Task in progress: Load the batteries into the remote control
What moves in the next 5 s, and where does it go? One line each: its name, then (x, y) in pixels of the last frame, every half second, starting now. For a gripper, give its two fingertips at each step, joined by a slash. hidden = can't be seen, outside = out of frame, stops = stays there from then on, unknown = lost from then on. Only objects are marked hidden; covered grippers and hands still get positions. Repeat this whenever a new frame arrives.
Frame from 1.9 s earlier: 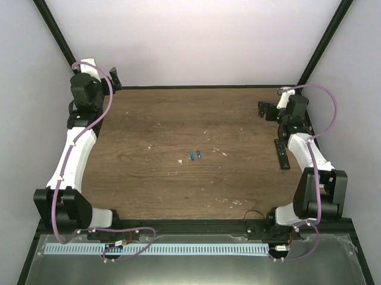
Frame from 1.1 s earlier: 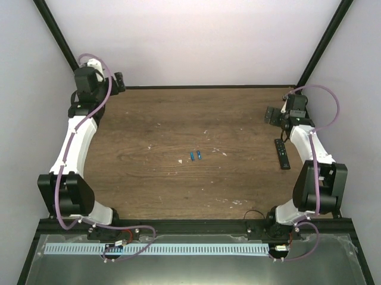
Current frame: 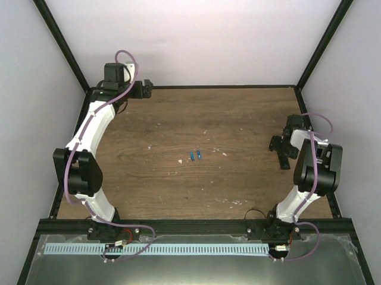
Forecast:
black remote control: (282, 154) (277, 153) (257, 143) (216, 116) (197, 110) (189, 107) (183, 109) (180, 112) (178, 113) (176, 114) (176, 115)
robot's left gripper: (132, 85)/(151, 85) (133, 86)/(152, 86) (136, 87)/(154, 86) (146, 98)/(162, 95) (157, 100)/(170, 95) (168, 99)/(179, 95) (169, 100)/(178, 97) (171, 99)/(175, 98) (173, 100)/(174, 100) stops
robot's right gripper: (272, 148)/(288, 154) (275, 147)/(282, 150) (254, 138)/(261, 139) (207, 110)/(213, 108) (190, 106)/(196, 104) (183, 103)/(189, 100) (176, 106)/(181, 103) (172, 108)/(178, 104) (171, 109)/(180, 103) (177, 112)/(188, 100) (179, 125)/(182, 116)

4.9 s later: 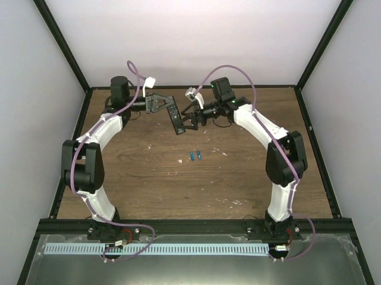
black remote control: (176, 115) (177, 114) (177, 114) (179, 113) (180, 108) (176, 105) (176, 102) (175, 103) (174, 103) (174, 103) (176, 113)
robot's left gripper: (172, 101)/(172, 101) (173, 100)/(173, 100) (175, 100)/(175, 101) (173, 98)/(174, 101) (148, 86)/(157, 80) (154, 98)/(162, 84) (158, 100)/(164, 86) (163, 101)/(167, 92) (165, 98)/(166, 94) (165, 96)/(166, 95) (166, 103)/(167, 103)
robot's right gripper: (179, 124)/(183, 114) (179, 126)/(180, 122) (178, 126)/(178, 125) (179, 126)/(179, 125) (185, 114)/(186, 112) (189, 105)/(190, 104) (187, 103)/(188, 101) (186, 106)/(187, 104) (186, 105)/(186, 104) (186, 105)/(187, 103) (183, 121)/(194, 106)

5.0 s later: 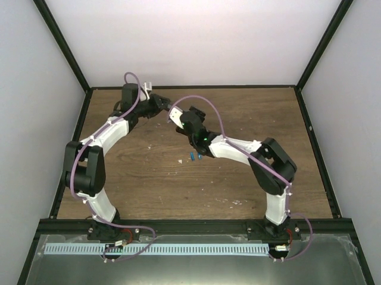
black remote control: (176, 112) (168, 126) (171, 140) (177, 151) (177, 151) (177, 151) (177, 151) (177, 149) (175, 148) (172, 143) (167, 135)
black battery cover: hidden (176, 138) (180, 148) (186, 160) (187, 160) (187, 160) (187, 160) (186, 158) (186, 158) (190, 164) (196, 173)
robot's left gripper: (168, 102)/(169, 101) (157, 109)/(158, 109) (162, 131)/(163, 131) (172, 137)/(173, 137) (173, 137)/(174, 137) (174, 138)/(174, 138) (174, 137)/(175, 137) (172, 136)/(172, 136) (171, 135)/(171, 135) (169, 134)/(170, 134) (163, 123)/(164, 123)
robot's right gripper: (183, 120)/(193, 105) (192, 140)/(204, 127) (195, 169)/(205, 153) (191, 173)/(199, 155) (184, 171)/(192, 153) (184, 167)/(189, 156) (186, 165)/(189, 158) (185, 164)/(189, 157) (185, 165)/(188, 157) (185, 166)/(188, 158) (192, 176)/(196, 169)

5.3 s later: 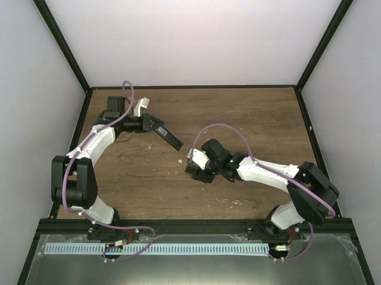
black remote control: (167, 135) (170, 145) (175, 151) (178, 155) (180, 167) (180, 172) (180, 172) (179, 171) (177, 171) (178, 163) (184, 146)
black battery cover: (193, 170) (193, 169) (192, 169) (193, 169) (197, 166) (201, 162) hidden hidden hidden hidden (201, 162)
robot's left gripper: (162, 123)/(163, 123) (164, 134)/(164, 134) (172, 138)/(173, 138) (173, 138)/(173, 137) (172, 138)/(174, 137) (170, 138)/(173, 137) (161, 134)/(164, 132) (161, 134)/(163, 133) (159, 134)/(162, 132) (152, 131)/(155, 128) (149, 135)/(151, 127)
robot's right gripper: (193, 176)/(199, 164) (185, 170)/(193, 153) (177, 164)/(185, 147) (177, 160)/(181, 150) (177, 158)/(181, 151) (177, 161)/(183, 148) (180, 174)/(185, 163) (183, 182)/(187, 174) (183, 181)/(184, 179) (187, 166)/(188, 165) (194, 153)/(195, 151)

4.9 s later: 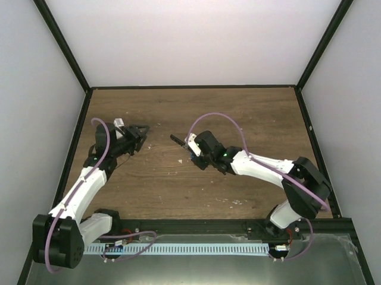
black remote control: (185, 146) (177, 145) (173, 147) (173, 147) (170, 147) (170, 147) (171, 145) (160, 139) (158, 139) (161, 141) (163, 140)
robot's left gripper: (147, 135)/(149, 128) (157, 140)/(159, 131) (163, 143)/(165, 134) (163, 144)/(165, 135) (163, 145)/(165, 139) (164, 143)/(164, 141) (164, 142)/(165, 141) (156, 135)/(157, 134) (157, 133)/(157, 133) (159, 134)/(160, 133) (161, 133)/(162, 132)
robot's right gripper: (194, 153)/(195, 152) (187, 149)/(188, 148) (182, 151)/(182, 149) (182, 149)/(183, 147) (178, 149)/(179, 147) (179, 150)/(180, 148) (179, 151)/(182, 145) (184, 145)/(196, 131) (190, 148)/(198, 140) (194, 151)/(201, 146) (200, 157)/(208, 151)

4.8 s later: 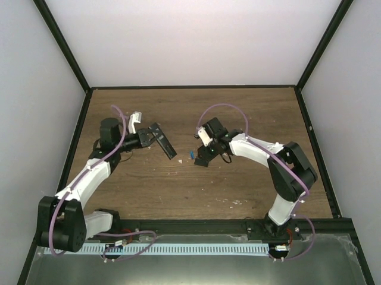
black remote control: (163, 141) (164, 140) (164, 139) (165, 138) (164, 137) (161, 134) (160, 133) (160, 132) (158, 132) (154, 134) (153, 134)
black battery cover: (201, 162) (201, 162) (201, 162) (202, 162) (207, 159) (219, 159) (224, 161) hidden hidden (230, 156) (230, 156)
robot's left gripper: (161, 133)/(161, 133) (161, 132)/(162, 132) (162, 131)/(163, 131) (162, 131)/(163, 131) (162, 130)/(163, 130) (158, 126)/(159, 125) (157, 126)/(158, 125) (157, 124)/(158, 124) (155, 124)/(156, 123) (150, 125)/(150, 124) (150, 127)/(150, 127)
robot's right gripper: (200, 155)/(208, 149) (200, 160)/(208, 153) (201, 162)/(209, 156) (201, 163)/(208, 157) (203, 159)/(204, 159) (228, 151)/(228, 151) (235, 153)/(236, 152) (231, 155)/(237, 150) (214, 161)/(225, 152) (198, 150)/(208, 144) (200, 147)/(209, 141)

